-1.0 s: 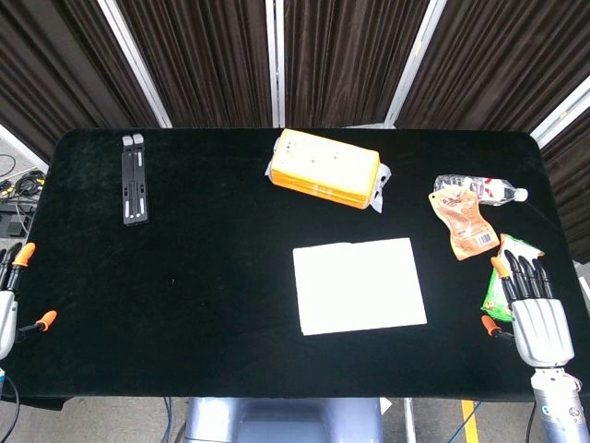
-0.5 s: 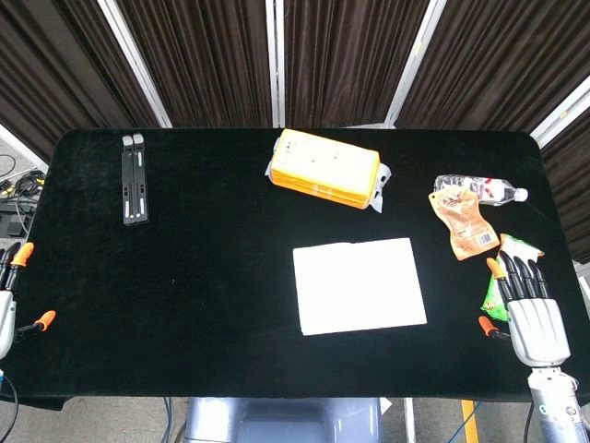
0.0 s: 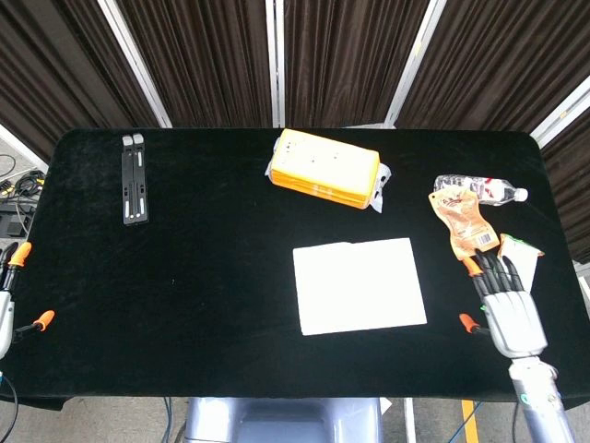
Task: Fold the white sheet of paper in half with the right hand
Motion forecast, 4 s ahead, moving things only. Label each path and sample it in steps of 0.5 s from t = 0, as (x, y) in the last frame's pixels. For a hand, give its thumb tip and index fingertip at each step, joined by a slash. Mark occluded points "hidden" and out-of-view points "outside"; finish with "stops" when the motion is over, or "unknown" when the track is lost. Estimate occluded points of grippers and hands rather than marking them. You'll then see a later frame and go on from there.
white paper notebook: (360, 286) (360, 286) (360, 286) (360, 286) (360, 286) (359, 283) (362, 271) (379, 265) (387, 266)
right robot hand: (462, 316)/(465, 258) (388, 313)/(383, 255) (361, 323)/(355, 267) (348, 333)/(341, 277) (346, 338)/(339, 283) (341, 331)/(336, 279) (342, 310)/(341, 265) (360, 297)/(369, 252) (389, 288)/(405, 243)

